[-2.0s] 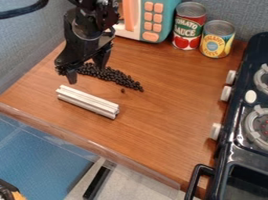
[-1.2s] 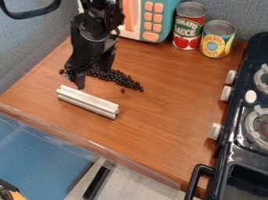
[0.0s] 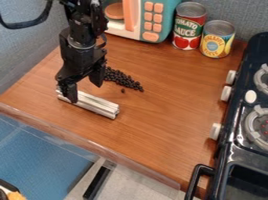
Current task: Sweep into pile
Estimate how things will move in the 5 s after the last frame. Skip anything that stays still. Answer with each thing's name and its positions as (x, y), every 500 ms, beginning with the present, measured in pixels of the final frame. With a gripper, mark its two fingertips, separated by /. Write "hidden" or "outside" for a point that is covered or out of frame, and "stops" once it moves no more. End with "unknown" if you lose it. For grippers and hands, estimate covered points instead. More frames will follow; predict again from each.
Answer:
silver aluminum bar: (88, 102) (88, 102) (88, 102) (86, 98) (84, 94) (83, 88) (81, 68) (80, 48) (82, 35) (67, 39) (54, 54)
black robot gripper: (74, 102)/(99, 86) (74, 105)/(98, 89) (77, 109)/(98, 91) (79, 106)/(95, 90) (81, 102)/(92, 90) (83, 95)/(88, 85) (83, 76)/(86, 66) (83, 56)/(84, 48) (88, 41)/(85, 34) (73, 44)/(65, 37) (61, 58)/(51, 51)

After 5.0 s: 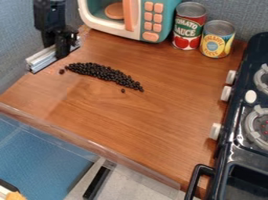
silver aluminum bar: (54, 54) (50, 55) (45, 55) (39, 55) (40, 58) (43, 62) (51, 63) (62, 65) (75, 67) (92, 70) (108, 73)
pile of black beans: (104, 75) (104, 75) (104, 75) (104, 75) (104, 75) (104, 75) (104, 75) (104, 75) (106, 75) (112, 78) (121, 82)
black robot gripper: (61, 58)/(51, 51) (56, 59)/(46, 52) (52, 58)/(41, 51) (45, 59)/(35, 52) (45, 63)/(36, 56) (48, 67)/(38, 59) (56, 68)/(46, 60) (67, 69)/(57, 62) (79, 71)/(69, 64) (96, 75)/(86, 67) (112, 77)/(101, 70)

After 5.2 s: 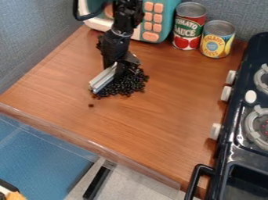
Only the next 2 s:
silver aluminum bar: (114, 74) (125, 76) (125, 72) (126, 68) (103, 53)
pile of black beans: (124, 83) (135, 88) (141, 92) (148, 95) (149, 96)
black robot gripper: (118, 78)/(108, 71) (130, 81)/(119, 73) (130, 78)/(119, 70) (130, 76)/(120, 66) (107, 62)/(96, 52)

